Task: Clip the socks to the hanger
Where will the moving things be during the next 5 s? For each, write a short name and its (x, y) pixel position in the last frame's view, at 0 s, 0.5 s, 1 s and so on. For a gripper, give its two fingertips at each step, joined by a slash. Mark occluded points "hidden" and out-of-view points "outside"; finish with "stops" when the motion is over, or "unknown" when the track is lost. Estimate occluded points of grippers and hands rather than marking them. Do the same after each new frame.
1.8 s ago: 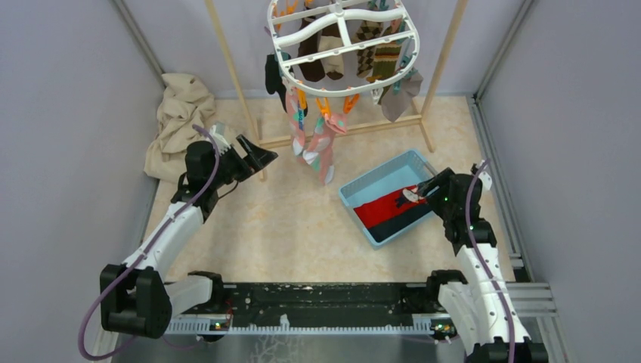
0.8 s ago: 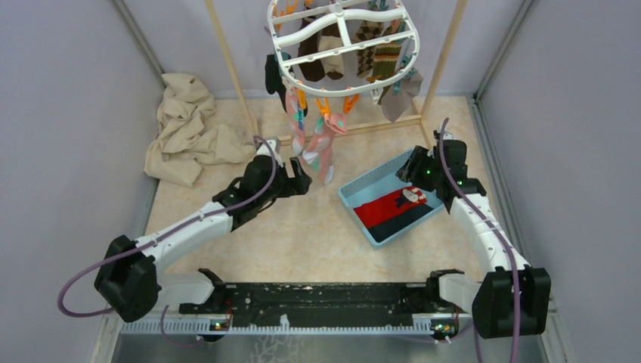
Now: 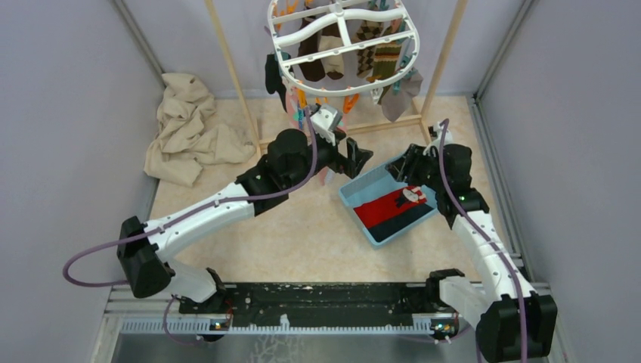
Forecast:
white clip hanger: (343, 38) (342, 37) (342, 37) (342, 36) (342, 36) (343, 35) (342, 34) (348, 35) (355, 36) stops
robot's left gripper: (346, 135)/(371, 151) (330, 119)/(359, 135) (319, 120)/(348, 135) (327, 122)/(354, 139) (328, 124)/(354, 141) (331, 125)/(357, 142) (348, 106)/(372, 123) (359, 108)/(380, 121) (357, 96)/(379, 102) (364, 95)/(382, 100) (375, 97)/(384, 99)
robot's right gripper: (386, 166)/(397, 167) (386, 128)/(397, 127) (363, 111)/(373, 107) (345, 109)/(356, 105) (350, 103)/(351, 103) (359, 105)/(361, 105) (369, 108)/(370, 107) (370, 112)/(371, 111) stops

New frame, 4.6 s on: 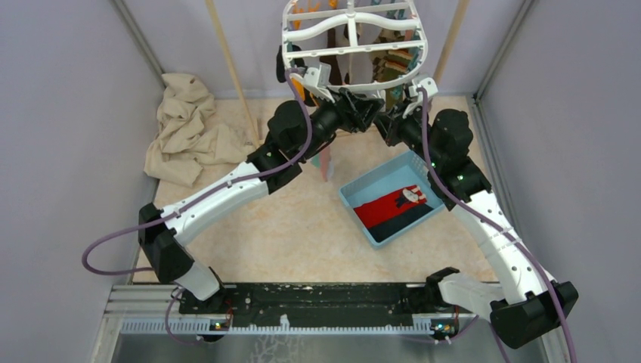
white clip hanger: (354, 36) (358, 37) (357, 38) (357, 40) (358, 42) (356, 45) (355, 49) (344, 51) stops
robot's left gripper: (365, 95)/(382, 99) (377, 97)/(383, 99) (379, 98)/(382, 99) (379, 101)/(381, 102) (378, 105)/(380, 107) (373, 107)/(375, 108) (369, 114)/(371, 116) (360, 113)/(362, 115) (362, 116)/(365, 118) (365, 118)/(367, 120) (368, 114)/(370, 116)
robot's right gripper: (371, 114)/(372, 113) (370, 117)/(372, 116) (371, 120)/(378, 117) (368, 125)/(379, 118) (369, 121)/(373, 118) (367, 122)/(368, 121) (360, 134)/(375, 120) (358, 138)/(362, 123) (358, 136)/(358, 122) (358, 129)/(358, 125) (358, 131)/(359, 121)

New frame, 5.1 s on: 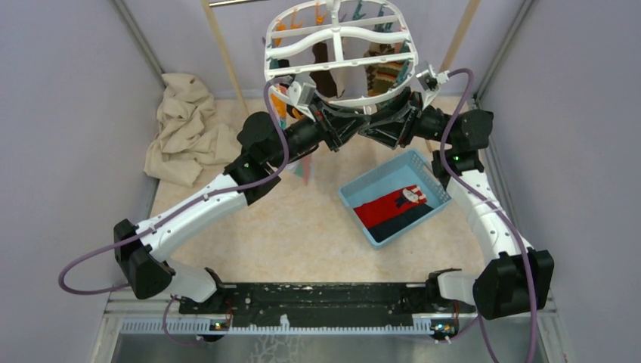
white clip hanger: (340, 54) (341, 51) (339, 41) (336, 38) (338, 38) (340, 37) (341, 37) stops
robot's left gripper: (368, 114)/(370, 116) (364, 111)/(371, 117) (348, 111)/(368, 124) (338, 91)/(361, 94) (342, 93)/(364, 93) (338, 96)/(357, 92) (340, 96)/(359, 92) (349, 94)/(367, 90) (361, 93)/(378, 90) (364, 93)/(376, 91) (367, 94)/(375, 93)
robot's right gripper: (358, 129)/(359, 122) (357, 125)/(358, 122) (358, 112)/(359, 110) (359, 109)/(361, 106) (355, 108)/(358, 105) (355, 108)/(358, 106) (357, 109)/(361, 106) (364, 107)/(368, 104) stops

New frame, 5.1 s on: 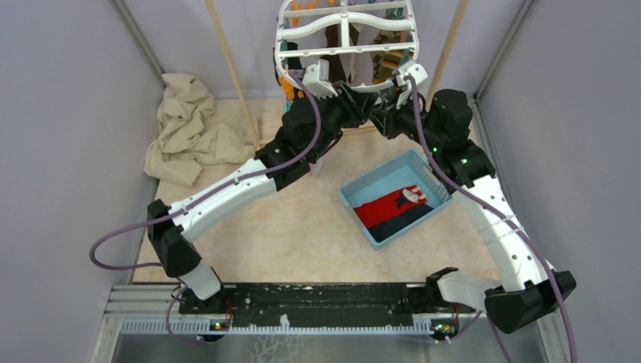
red Christmas sock: (390, 207) (390, 207) (390, 207) (390, 207) (390, 207) (390, 207) (390, 207) (389, 207) (389, 207) (389, 205) (390, 192)
robot's left gripper: (367, 94)/(375, 93) (364, 95)/(372, 94) (354, 96)/(369, 94) (356, 94)/(371, 91) (363, 96)/(372, 95) (367, 95)/(367, 95) (365, 96)/(365, 96) (358, 99)/(358, 99) stops
robot's right gripper: (366, 110)/(370, 107) (364, 111)/(368, 108) (366, 112)/(370, 109) (366, 112)/(370, 109) (366, 113)/(370, 110) (366, 113)/(370, 110) (368, 123)/(383, 114) (404, 137)/(425, 134) (398, 182)/(416, 184) (399, 192)/(414, 196) (405, 191)/(406, 191)

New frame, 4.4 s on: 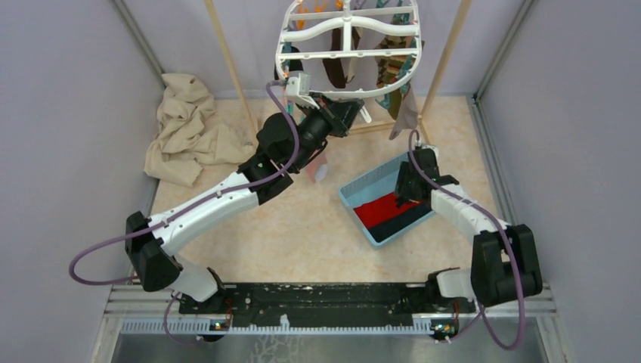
red Christmas sock: (389, 208) (390, 195) (391, 182) (377, 198) (376, 200) (375, 201) (375, 202) (374, 200) (367, 193) (362, 196) (362, 201)
dark navy sock: (400, 222) (400, 211) (401, 201) (388, 214) (388, 213) (387, 215) (386, 214) stops
robot's right gripper: (399, 191)/(415, 194) (405, 192)/(406, 192) (410, 166)/(410, 166) (382, 178)/(395, 175) (384, 164)/(403, 164) (372, 174)/(392, 173) (376, 174)/(390, 174) (388, 173)/(388, 173) (368, 166)/(368, 166) (355, 182)/(356, 182) (358, 177)/(359, 176)

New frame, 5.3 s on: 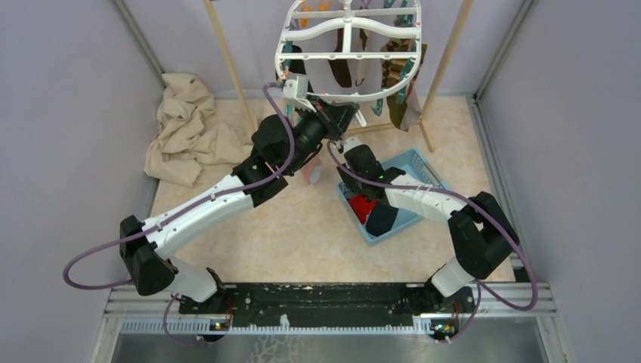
red Christmas sock: (362, 203) (362, 202) (361, 201) (361, 201) (362, 200) (364, 201) (374, 209) (376, 210) (373, 201) (373, 184) (373, 176)
robot's right gripper: (352, 185)/(365, 178) (356, 181)/(375, 175) (361, 179)/(377, 178) (362, 182)/(378, 184) (370, 184)/(382, 188) (374, 182)/(381, 184) (380, 183)/(381, 183) (376, 176)/(377, 176) (359, 181)/(360, 181) (353, 163)/(353, 163) (359, 151)/(359, 151)

